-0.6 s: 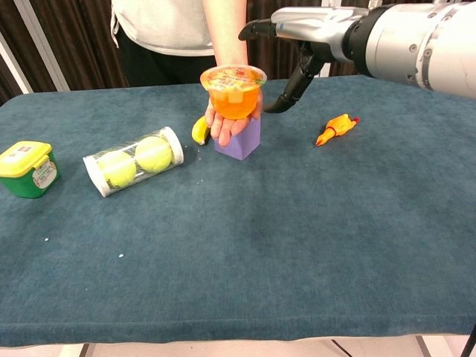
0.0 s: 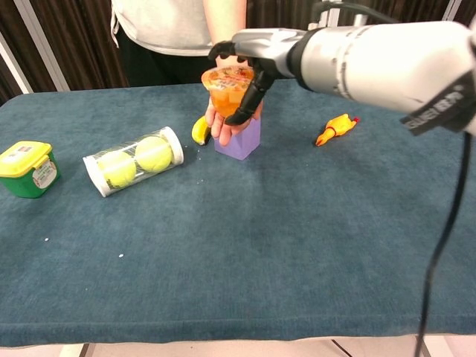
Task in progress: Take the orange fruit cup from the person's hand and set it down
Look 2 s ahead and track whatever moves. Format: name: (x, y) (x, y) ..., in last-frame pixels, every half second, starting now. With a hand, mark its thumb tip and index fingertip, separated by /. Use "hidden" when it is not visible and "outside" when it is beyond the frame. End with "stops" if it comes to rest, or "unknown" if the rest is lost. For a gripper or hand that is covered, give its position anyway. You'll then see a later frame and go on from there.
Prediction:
orange fruit cup: (234, 91) (248, 79) (305, 91) (376, 171) (376, 202)
black and silver robot hand: (226, 122)/(210, 58) (227, 97)/(219, 58) (285, 111)/(273, 70) (364, 192)/(335, 141) (432, 187)/(387, 127)
person's hand: (257, 118)/(234, 133) (265, 114)/(243, 125) (264, 106)/(237, 112) (260, 108)/(232, 116) (261, 108)/(233, 116)

